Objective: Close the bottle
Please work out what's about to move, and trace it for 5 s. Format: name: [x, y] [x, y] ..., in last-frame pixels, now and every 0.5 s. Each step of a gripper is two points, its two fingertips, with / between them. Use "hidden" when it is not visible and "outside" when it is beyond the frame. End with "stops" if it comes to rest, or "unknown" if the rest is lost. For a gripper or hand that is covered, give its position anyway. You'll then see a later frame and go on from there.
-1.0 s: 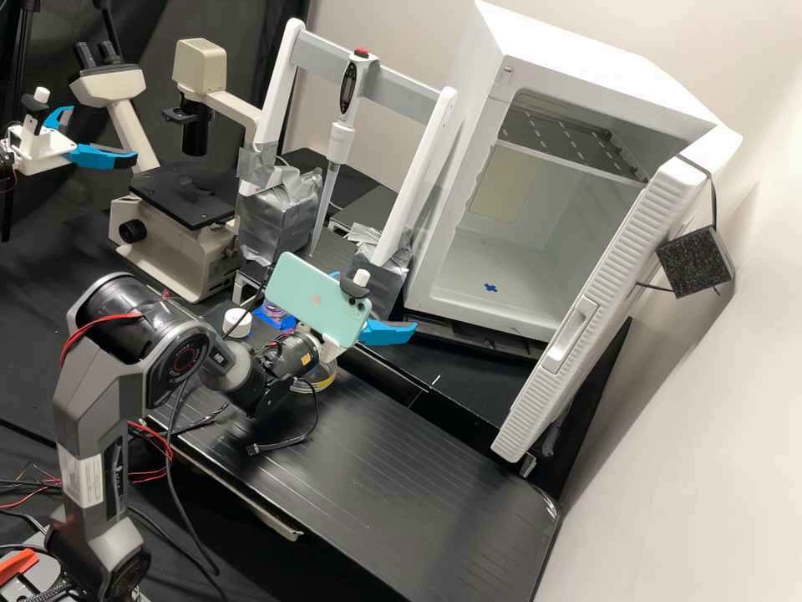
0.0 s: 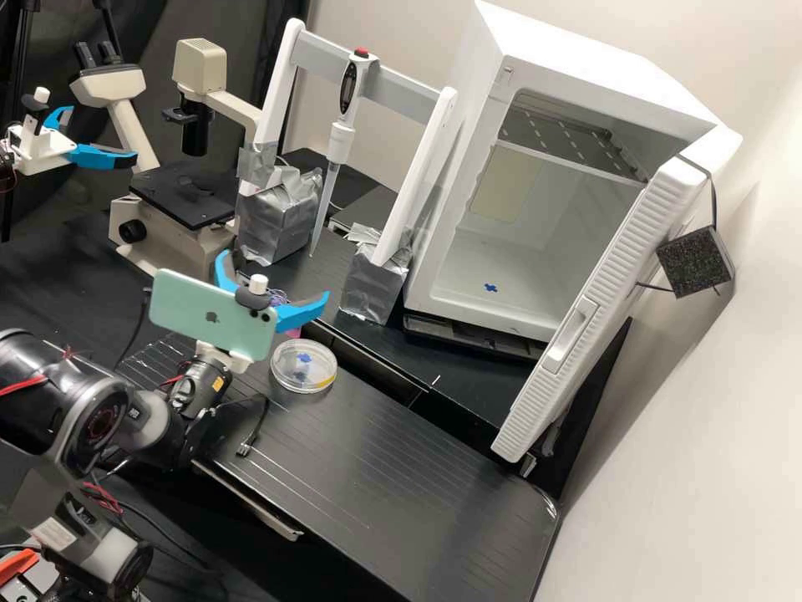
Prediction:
robot's right gripper: [332, 300]/[229, 256] [290, 320]/[186, 290] [301, 328]/[200, 295] [303, 323]/[200, 288] [263, 306]/[244, 300] [264, 307]/[244, 300] [261, 308]/[241, 302] [259, 308]/[240, 301] [259, 306]/[240, 299] [260, 305]/[241, 299] [273, 270]/[253, 263]

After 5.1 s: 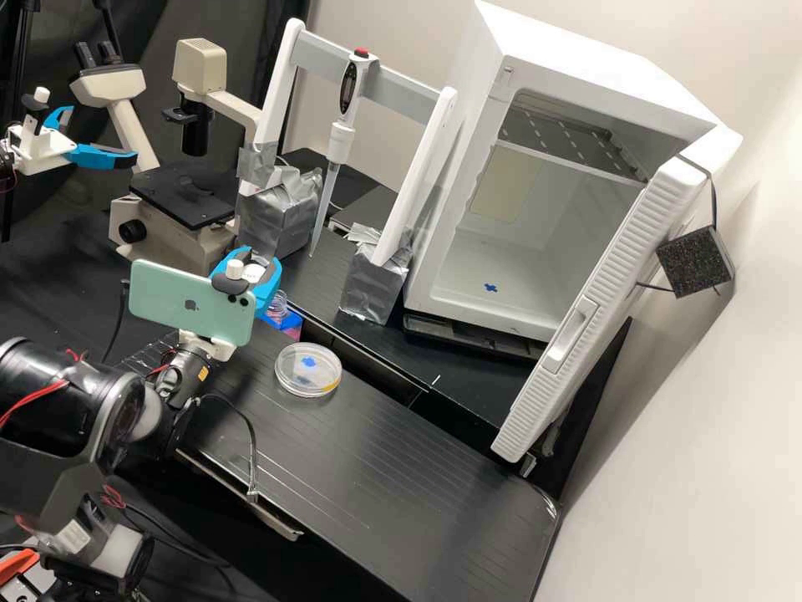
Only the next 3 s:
white bottle cap: [252, 273] [261, 279] [270, 285] [275, 289] [276, 290] [276, 293] hidden
robot's right gripper: [272, 262]/[251, 255] [291, 262]/[273, 255] [291, 273]/[273, 266] [298, 275]/[280, 269] [320, 291]/[246, 265] [331, 301]/[236, 265] [331, 297]/[234, 260]

